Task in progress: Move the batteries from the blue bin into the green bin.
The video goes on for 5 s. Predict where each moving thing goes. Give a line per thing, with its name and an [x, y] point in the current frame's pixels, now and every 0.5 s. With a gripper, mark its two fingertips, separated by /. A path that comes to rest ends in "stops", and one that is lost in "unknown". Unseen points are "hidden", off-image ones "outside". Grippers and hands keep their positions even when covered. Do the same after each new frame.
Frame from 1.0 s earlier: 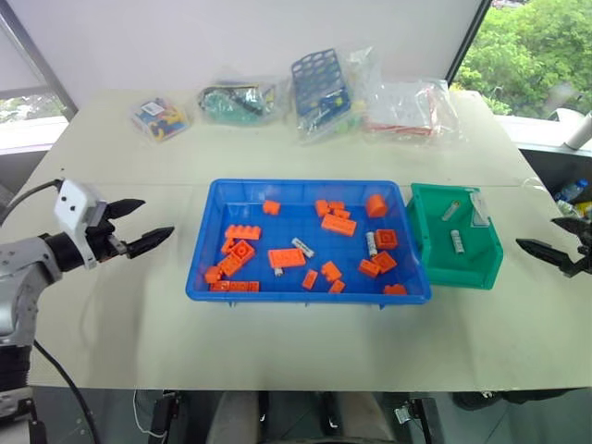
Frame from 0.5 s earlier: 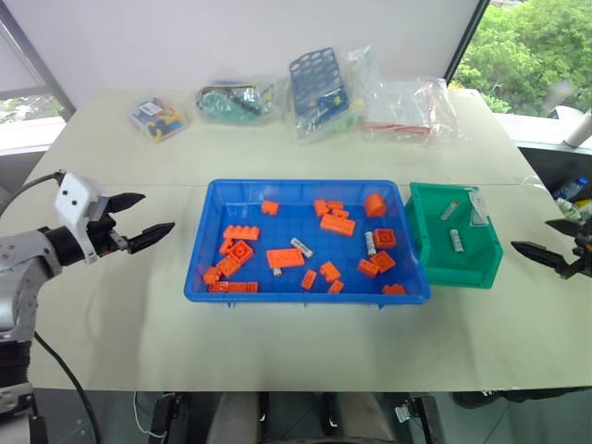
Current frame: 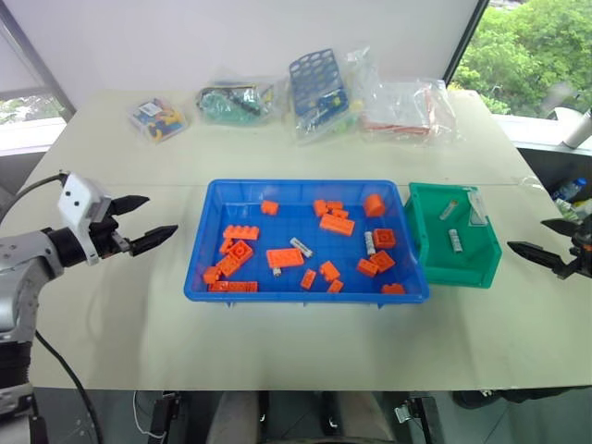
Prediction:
grey battery: [277, 266] [277, 266] [277, 266] [277, 266] [273, 266] [270, 265] [268, 265] [267, 259] [276, 249] [328, 202] hidden
flat orange brick: [286, 257] [286, 257] [286, 257] [286, 257] [262, 249] [237, 241] [223, 236] [223, 236] [224, 235] [229, 233] [229, 233]
left gripper: [150, 198]/[179, 226] [195, 210]/[210, 251] [225, 232]/[227, 285] [231, 227]/[232, 277] [233, 228]/[234, 279] [236, 230]/[236, 280] [237, 230]/[238, 279] [244, 227]/[242, 276] [245, 229]/[243, 278] [247, 237]/[244, 286] [244, 230]/[244, 278]
right gripper: [540, 222]/[507, 242] [448, 180]/[428, 217] [302, 216]/[306, 260] [279, 239]/[287, 277] [269, 237]/[271, 268] [258, 234]/[255, 259] [270, 234]/[259, 255] [271, 249]/[259, 268] [277, 246]/[270, 256] [332, 198]/[326, 206] [351, 198]/[341, 210]

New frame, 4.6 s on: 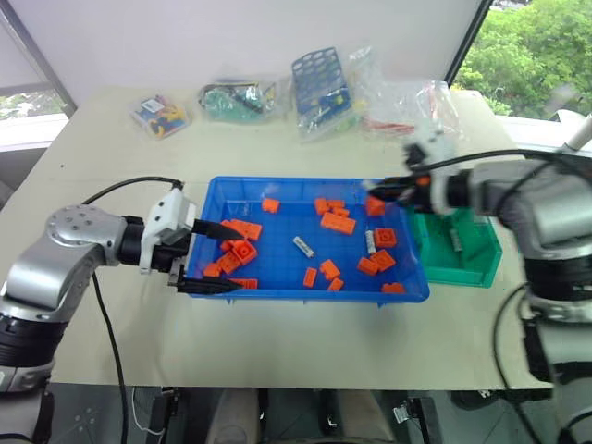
grey battery: [371, 188] hidden hidden hidden hidden [425, 234] [424, 232] [424, 231] hidden hidden hidden
grey battery: [302, 246] [302, 246] [302, 246] [302, 246] [350, 230] [428, 202] [444, 223] [444, 233] [446, 234] stops
left gripper: [245, 238]/[242, 286] [243, 228]/[244, 276] [241, 219]/[245, 267] [240, 216]/[246, 263] [244, 216]/[249, 263] [249, 216]/[253, 263] [257, 212]/[260, 259] [261, 213]/[267, 260] [260, 212]/[269, 259] [256, 208]/[265, 255] [261, 206]/[269, 253]
right gripper: [376, 183]/[367, 191] [345, 201]/[334, 215] [315, 219]/[302, 238] [302, 236]/[288, 256] [350, 224]/[338, 239] [430, 200]/[422, 209] [412, 186]/[401, 203] [377, 191]/[368, 220] [370, 213]/[365, 244] [374, 228]/[370, 256] [370, 228]/[367, 255]

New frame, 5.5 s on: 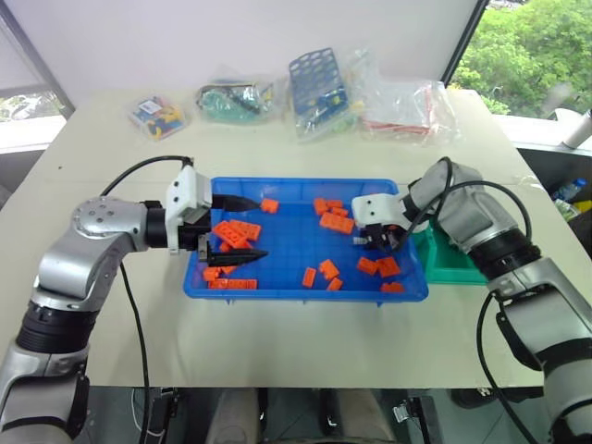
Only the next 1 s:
grey battery: [364, 241] [401, 210] [438, 177]
left gripper: [261, 205]/[268, 253] [256, 210]/[264, 255] [252, 214]/[260, 259]
right gripper: [362, 235]/[364, 247] [401, 205]/[396, 215] [438, 173]/[431, 182]

